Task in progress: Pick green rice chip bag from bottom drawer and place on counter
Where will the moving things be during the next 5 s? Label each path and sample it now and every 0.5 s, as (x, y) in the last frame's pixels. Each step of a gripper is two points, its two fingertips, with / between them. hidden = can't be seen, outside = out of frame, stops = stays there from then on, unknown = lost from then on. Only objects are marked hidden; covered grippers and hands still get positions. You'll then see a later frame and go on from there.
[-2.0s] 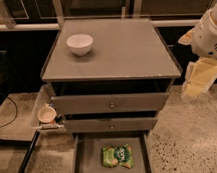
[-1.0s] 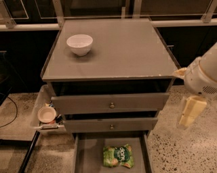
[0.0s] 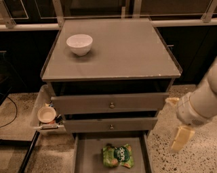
white gripper with yellow fingers: (166, 100)/(173, 150) (157, 117)/(159, 164) (150, 126)/(151, 170) (146, 131)/(145, 172) (145, 133)/(143, 172) (141, 137)/(139, 172) (140, 140)/(137, 172) (139, 141)/(135, 172) (134, 143)/(130, 172) (129, 143)/(126, 172) (125, 143)/(123, 172)

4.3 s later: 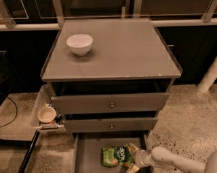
green rice chip bag: (118, 156) (118, 156) (118, 156) (118, 157) (118, 157) (118, 157) (118, 156) (118, 156) (120, 155) (122, 154) (125, 152)
white gripper with yellow fingers: (130, 144)/(127, 172) (126, 143)/(124, 172) (123, 143)/(121, 172) (120, 143)/(119, 171) (119, 146)/(119, 167) (118, 148)/(118, 164) (117, 150)/(116, 162) (116, 151)/(115, 160) (118, 150)/(117, 159) (122, 149)/(121, 157) (125, 147)/(124, 156)

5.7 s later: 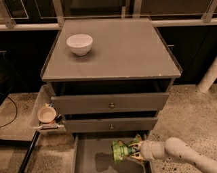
green rice chip bag: (128, 150) (128, 144) (127, 139) (130, 127) (133, 119) (139, 105) (145, 83) (147, 66) (145, 62) (139, 51) (132, 40)
white gripper with yellow fingers: (129, 146)/(129, 155) (129, 141)/(130, 150) (129, 135)/(131, 145) (132, 123)/(134, 134) (135, 116)/(136, 127) (140, 101)/(142, 112) (147, 77)/(147, 89) (148, 60)/(149, 72) (146, 56)/(147, 68) (141, 44)/(140, 56) (137, 32)/(134, 44)

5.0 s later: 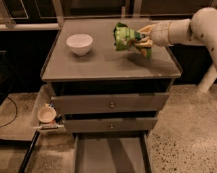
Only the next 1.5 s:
green rice chip bag: (132, 40) (131, 43) stops
white gripper with yellow fingers: (137, 32)/(134, 44) (137, 36)/(133, 47) (135, 37)/(131, 48) (135, 37)/(131, 48)

